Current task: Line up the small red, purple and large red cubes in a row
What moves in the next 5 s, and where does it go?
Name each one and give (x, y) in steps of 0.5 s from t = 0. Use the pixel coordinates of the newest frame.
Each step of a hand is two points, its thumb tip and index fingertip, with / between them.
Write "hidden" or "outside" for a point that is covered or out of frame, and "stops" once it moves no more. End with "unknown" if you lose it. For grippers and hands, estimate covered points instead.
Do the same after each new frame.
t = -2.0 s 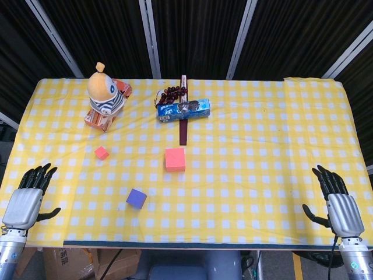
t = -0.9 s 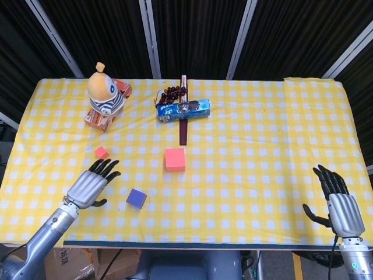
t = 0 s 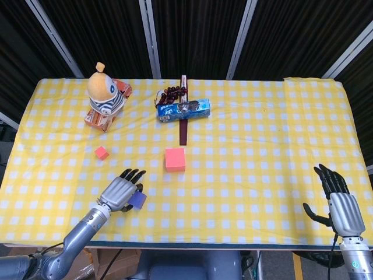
purple cube: (137, 199) (136, 183) (145, 166) (151, 162) (156, 161) stops
left robot hand: (132, 206)/(140, 191) (132, 190)/(138, 174) (143, 173)/(146, 157) (150, 170)/(152, 154) (155, 168)/(156, 153) (156, 170)/(157, 151) (153, 171)/(155, 147) (116, 167)/(117, 146) (98, 168)/(99, 146) (91, 161)/(98, 141) (90, 161)/(102, 141)

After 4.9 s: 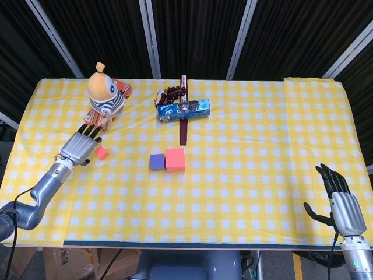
small red cube: (101, 153) (101, 154) (101, 155) (106, 156) (117, 163) (128, 166) (137, 163) (144, 164) stops
left robot hand: (89, 160)/(101, 141) (94, 161)/(106, 142) (97, 161)/(105, 149) (103, 161)/(108, 150) (115, 169)/(117, 157) (127, 172)/(128, 160) (137, 169)/(136, 157) (143, 170)/(143, 158) (146, 169)/(145, 157) (147, 170)/(145, 156) (141, 171)/(142, 155)

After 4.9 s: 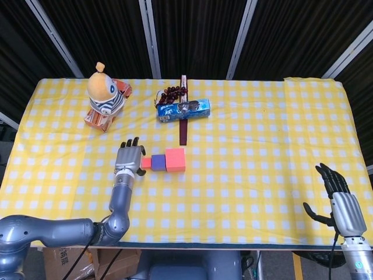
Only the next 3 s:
left robot hand: (145, 171)/(145, 155) (126, 169)/(131, 158) (127, 172)/(133, 162) (132, 175)/(139, 164) (137, 176)/(144, 164) (131, 175)/(138, 162) (98, 189)/(100, 155)

